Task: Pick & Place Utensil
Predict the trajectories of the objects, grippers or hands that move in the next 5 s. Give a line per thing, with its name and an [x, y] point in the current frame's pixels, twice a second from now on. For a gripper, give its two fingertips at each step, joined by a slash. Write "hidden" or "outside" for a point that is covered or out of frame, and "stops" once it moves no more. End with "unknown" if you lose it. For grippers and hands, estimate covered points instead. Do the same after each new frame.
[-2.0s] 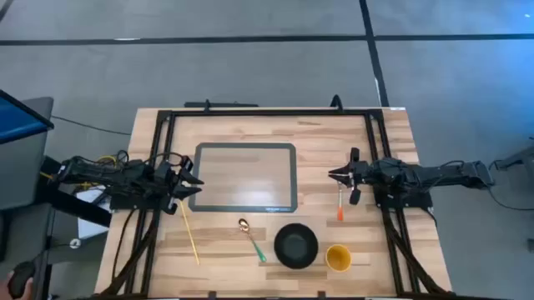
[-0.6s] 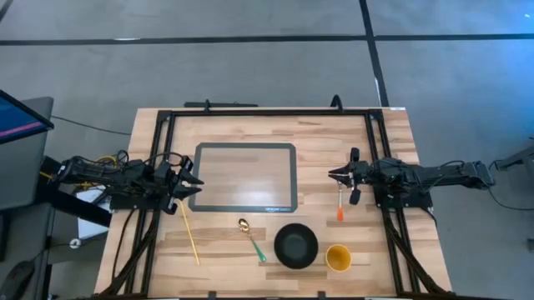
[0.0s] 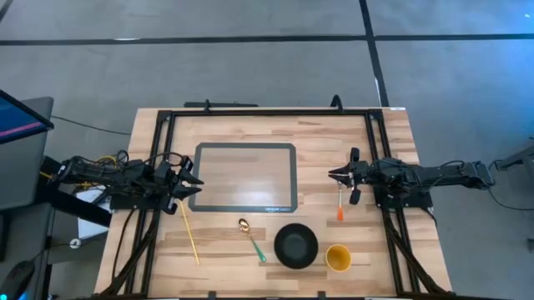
robot's left gripper: [204, 184]/[202, 190] [204, 184]/[202, 190] [203, 183]/[201, 189] [201, 178]/[199, 184] [225, 174]/[224, 181] [233, 178]/[232, 185] [233, 177]/[232, 188] [234, 171]/[233, 184] stops
robot's right gripper: [328, 175]/[329, 172] [328, 175]/[329, 172] [328, 175]/[329, 172] [329, 170]/[329, 168] [334, 174]/[333, 170] [307, 190]/[305, 177] [295, 204]/[292, 191] [291, 227]/[288, 215] [291, 229]/[289, 217] [291, 227]/[291, 224] [287, 226]/[287, 225]

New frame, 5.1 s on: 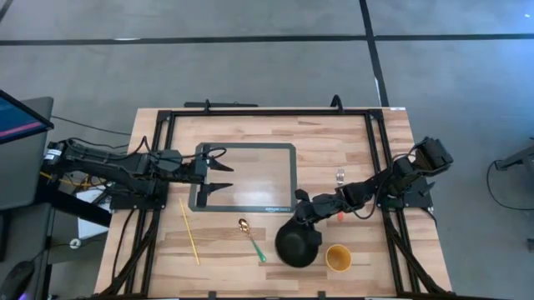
black bowl: [297, 245] [291, 241] [276, 224] [267, 200] [262, 192] [258, 189] [254, 185] [251, 183] [248, 179] [245, 182] [244, 185]
robot's left gripper: [234, 171]/[233, 184] [234, 171]/[233, 184] [234, 171]/[233, 184] [234, 171]/[233, 184] [234, 170]/[233, 183] [234, 170]/[233, 183] [233, 174]/[232, 186] [228, 167]/[229, 175] stops
robot's right gripper: [286, 226]/[286, 225] [282, 221]/[282, 220] [270, 202]/[270, 202] [266, 175]/[266, 175] [259, 170]/[259, 169] [251, 165]/[251, 164] [256, 168]/[256, 167] [256, 169]/[256, 169] [252, 168]/[252, 167] [249, 170]/[249, 170] [248, 172]/[250, 169]

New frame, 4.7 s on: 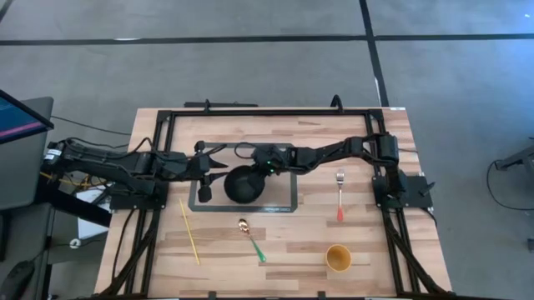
robot's right gripper: [248, 171]/[249, 169] [247, 171]/[249, 168] [246, 165]/[247, 161] [272, 169]/[274, 166] [304, 184]/[307, 180] [327, 181]/[330, 178] [350, 178]/[354, 175] [349, 187]/[353, 185] [339, 193]/[343, 191] [338, 194]/[342, 193] [338, 194]/[339, 193]

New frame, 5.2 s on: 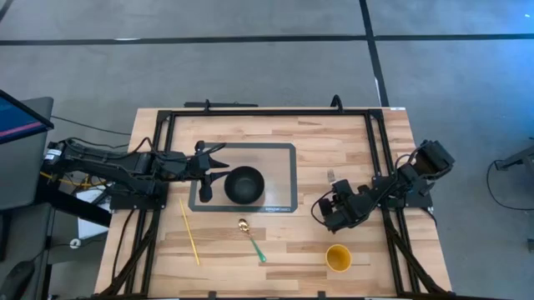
fork with orange handle: [336, 196] [325, 194] [304, 193] [286, 195] [279, 194] [274, 203] [265, 199] [263, 194] [260, 188] stops
robot's left gripper: [229, 166]/[230, 172] [229, 166]/[230, 172] [229, 166]/[230, 172] [234, 174]/[234, 179] [238, 178]/[238, 179] [236, 166]/[236, 167] [238, 182]/[238, 182] [230, 185]/[230, 185] stops
robot's right gripper: [338, 194]/[338, 194] [325, 193]/[325, 193] [304, 192]/[304, 192] [285, 197]/[285, 197] [280, 195]/[280, 195] [272, 202]/[272, 202] [265, 198]/[265, 198] [262, 191]/[262, 191] [258, 189]/[258, 189] stops

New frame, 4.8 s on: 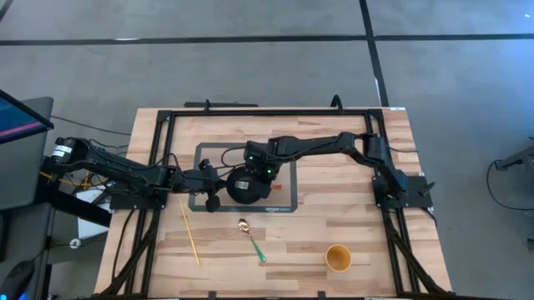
robot's left gripper: [230, 185]/[230, 185] [230, 185]/[230, 185] [232, 185]/[232, 186] [237, 183]/[237, 185] [239, 188]/[239, 192] [243, 194]/[242, 199] [252, 211]/[251, 215] [249, 241]/[247, 245] [253, 243]/[251, 247] [254, 240]/[252, 244] [249, 237]/[248, 241]
robot's right gripper: [258, 188]/[259, 186] [252, 183]/[253, 180] [241, 165]/[241, 162] [248, 161]/[248, 158] [272, 165]/[272, 162] [301, 171]/[301, 168] [305, 178]/[305, 175] stops

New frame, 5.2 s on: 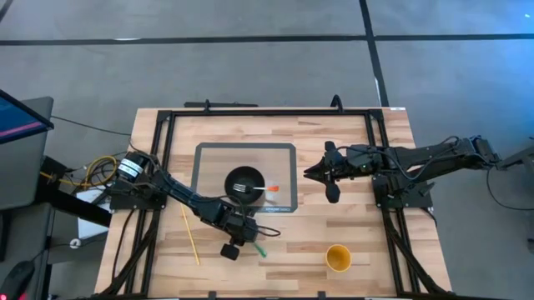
gold spoon with green handle: [249, 238] [253, 237] [255, 223] [255, 201] [248, 191] [243, 183] [243, 182] [244, 182] stops
robot's left gripper: [249, 237]/[248, 240] [253, 241]/[253, 241] [260, 222]/[260, 223] [261, 201]/[261, 202] [255, 188]/[255, 189] [248, 183]/[249, 183] [248, 179]/[248, 179] [250, 179]/[250, 179] [251, 182]/[251, 183] [252, 181]/[252, 182] [253, 177]/[254, 183]
robot's right gripper: [304, 176]/[304, 173] [304, 176]/[304, 173] [304, 176]/[304, 173] [302, 178]/[302, 175] [294, 182]/[294, 180] [292, 180]/[292, 177] stops

